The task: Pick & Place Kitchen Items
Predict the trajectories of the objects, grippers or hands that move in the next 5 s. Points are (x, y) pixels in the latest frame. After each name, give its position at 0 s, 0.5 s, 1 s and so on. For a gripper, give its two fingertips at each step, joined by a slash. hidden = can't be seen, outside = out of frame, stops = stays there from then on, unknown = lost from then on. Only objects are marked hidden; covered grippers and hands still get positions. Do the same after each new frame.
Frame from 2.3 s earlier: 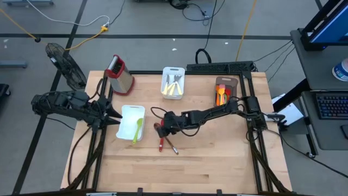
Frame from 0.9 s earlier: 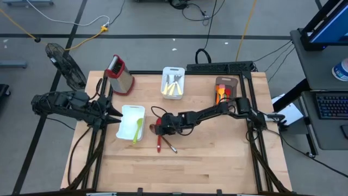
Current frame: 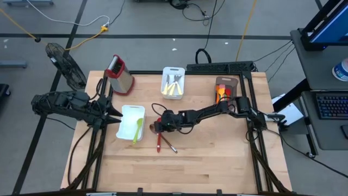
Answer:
red plastic spoon: (159, 134) (159, 134) (158, 133) (158, 133) (158, 132) (156, 131) (152, 128) (150, 116) (149, 113) (155, 110) (156, 110)
robot's left gripper: (123, 116)/(122, 121) (124, 115)/(122, 120) (124, 115)/(122, 120) (124, 115)/(122, 120) (124, 115)/(122, 120) (124, 115)/(122, 120) (124, 115)/(122, 120) (128, 115)/(127, 120) (144, 119)/(142, 124) (150, 117)/(147, 123) (158, 115)/(157, 120)
robot's right gripper: (156, 129)/(161, 129) (156, 128)/(159, 128) (156, 127)/(160, 127) (157, 124)/(159, 124) (158, 124)/(158, 124) (152, 123)/(152, 123) (150, 119)/(150, 119) (148, 107)/(148, 107) (147, 103)/(147, 103) (154, 99)/(154, 99) (155, 100)/(155, 100)

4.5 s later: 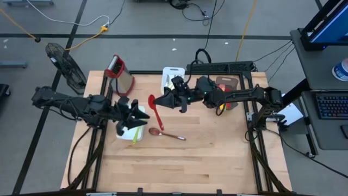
red plastic spoon: (155, 110) (156, 110) (155, 109) (154, 104) (153, 100) (151, 101) (138, 101) (128, 120) (128, 128) (130, 125) (132, 123)
robot's left gripper: (150, 117)/(147, 123) (158, 115)/(157, 120) (160, 113)/(158, 121) (160, 106)/(160, 113) (160, 107)/(160, 108) (159, 110)/(159, 111) (143, 107)/(143, 107) (128, 129)/(128, 129) (129, 135)/(129, 135) (130, 133)/(130, 133) (130, 130)/(131, 130)
robot's right gripper: (154, 99)/(154, 99) (155, 100)/(155, 100) (155, 100)/(155, 100) (153, 93)/(153, 93) (155, 92)/(155, 92) (154, 99)/(155, 97) (156, 116)/(158, 113) (157, 120)/(158, 117) (159, 129)/(159, 125) (161, 133)/(160, 128) (161, 133)/(160, 128)

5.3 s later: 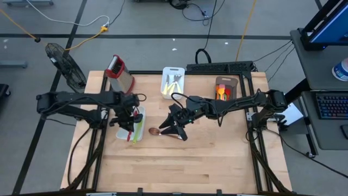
robot's left gripper: (130, 132)/(132, 132) (128, 133)/(133, 132) (129, 120)/(133, 120) (137, 104)/(137, 107) (132, 104)/(131, 110) (125, 103)/(125, 109) (126, 105)/(125, 111) stops
robot's right gripper: (161, 133)/(160, 128) (161, 133)/(160, 128) (163, 134)/(162, 130) (159, 124)/(159, 119) (161, 124)/(162, 117) (160, 129)/(161, 120) (163, 134)/(164, 126) (167, 138)/(168, 131) (177, 135)/(177, 134) (173, 135)/(174, 134) (170, 135)/(171, 134)

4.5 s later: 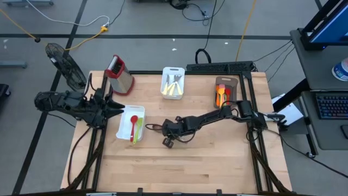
brown wooden spoon: (169, 134) (169, 135) (168, 133) (163, 125) (154, 112) (148, 105) (147, 105) (147, 105) (147, 103) (148, 99) (149, 97)
robot's left gripper: (126, 107)/(125, 111) (126, 107)/(125, 111) (126, 107)/(125, 111) (128, 108)/(127, 112) (141, 115)/(141, 120) (148, 114)/(148, 120) (148, 112)/(147, 118) (153, 111)/(152, 116) (154, 110)/(152, 116) (154, 105)/(153, 109) (156, 102)/(156, 106)
robot's right gripper: (173, 135)/(174, 134) (170, 135)/(171, 134) (168, 136)/(168, 135) (163, 127)/(163, 126) (154, 113)/(154, 112) (148, 105)/(148, 104) (147, 106)/(147, 106) (146, 105)/(147, 105) (146, 106)/(147, 105) (147, 101)/(148, 100) (150, 96)/(151, 95)

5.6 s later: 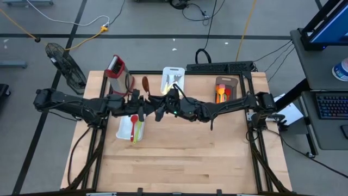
brown wooden spoon: (149, 97) (150, 99) (145, 100) (136, 105) (132, 117) (126, 125) (125, 126) (126, 127) (128, 127) (130, 126) (131, 124)
robot's left gripper: (161, 104)/(161, 105) (161, 108)/(161, 108) (155, 108)/(155, 109) (143, 114)/(143, 114) (138, 129)/(138, 129) (131, 134)/(131, 134) (130, 132)/(130, 132) (131, 135)/(131, 134) (132, 136)/(133, 135) (133, 133)/(135, 132) (131, 135)/(135, 132)
robot's right gripper: (150, 97)/(150, 97) (148, 102)/(151, 99) (152, 112)/(155, 108) (154, 118)/(156, 113) (164, 112)/(164, 111) (186, 107)/(186, 107) (201, 107)/(201, 107) (212, 105)/(212, 105) (216, 104)/(216, 104) stops

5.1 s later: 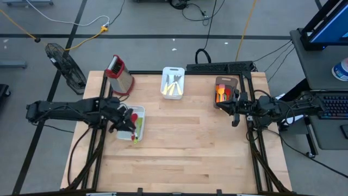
robot's left gripper: (132, 132)/(136, 129) (133, 100)/(134, 101) (121, 85)/(121, 88) (122, 91)/(121, 96) (116, 95)/(115, 101) (120, 105)/(118, 111) (128, 109)/(127, 114) (128, 110)/(127, 115) (133, 112)/(132, 118) (135, 114)/(135, 119) (136, 115)/(135, 120)
robot's right gripper: (216, 104)/(216, 104) (217, 105)/(217, 105) (217, 110)/(217, 109) (217, 110)/(217, 110) (217, 109)/(217, 108) (218, 108)/(218, 108) (214, 112)/(214, 112) (220, 111)/(220, 111) (221, 110)/(221, 110) (217, 114)/(217, 114) (217, 114)/(217, 114)

